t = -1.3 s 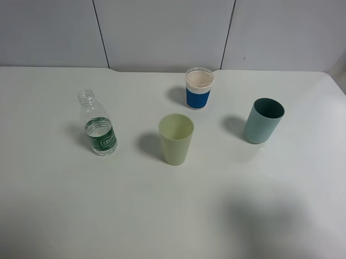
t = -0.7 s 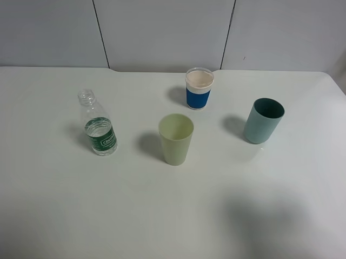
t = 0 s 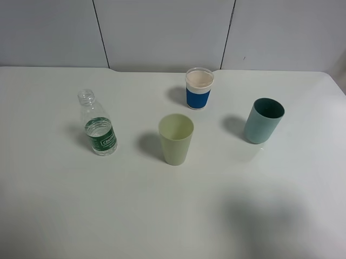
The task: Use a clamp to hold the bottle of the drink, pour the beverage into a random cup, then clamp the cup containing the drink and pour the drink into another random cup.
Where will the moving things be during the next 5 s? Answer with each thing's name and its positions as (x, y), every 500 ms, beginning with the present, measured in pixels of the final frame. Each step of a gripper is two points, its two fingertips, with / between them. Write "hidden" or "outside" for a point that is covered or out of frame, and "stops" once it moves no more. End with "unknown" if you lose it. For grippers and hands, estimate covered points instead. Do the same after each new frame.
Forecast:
clear plastic bottle with green label: (98, 126) (98, 126) (98, 126) (98, 126) (98, 126) (98, 126) (98, 126) (98, 126) (99, 125) (94, 121) (74, 108)
black robot gripper: outside outside outside (87, 153)/(41, 135) (106, 148)/(64, 129) (114, 138)/(73, 120) (119, 134)/(81, 116) (125, 134)/(88, 115) (123, 131)/(94, 116) (114, 125)/(90, 114) (94, 112)/(63, 104)

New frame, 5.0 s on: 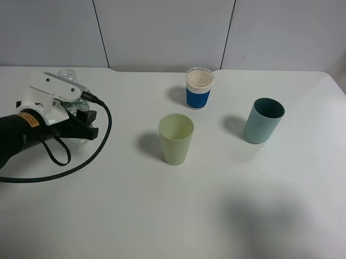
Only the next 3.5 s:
clear plastic bottle with green label: (75, 108) (82, 100) (101, 98) (125, 102) (130, 100) (128, 94) (128, 91) (127, 90)
black robot gripper: (96, 113)/(65, 105) (101, 109)/(72, 92) (114, 111)/(94, 86) (128, 115)/(122, 85) (128, 114)/(132, 82) (123, 108)/(134, 78) (121, 105)/(136, 76) (121, 104)/(136, 75)

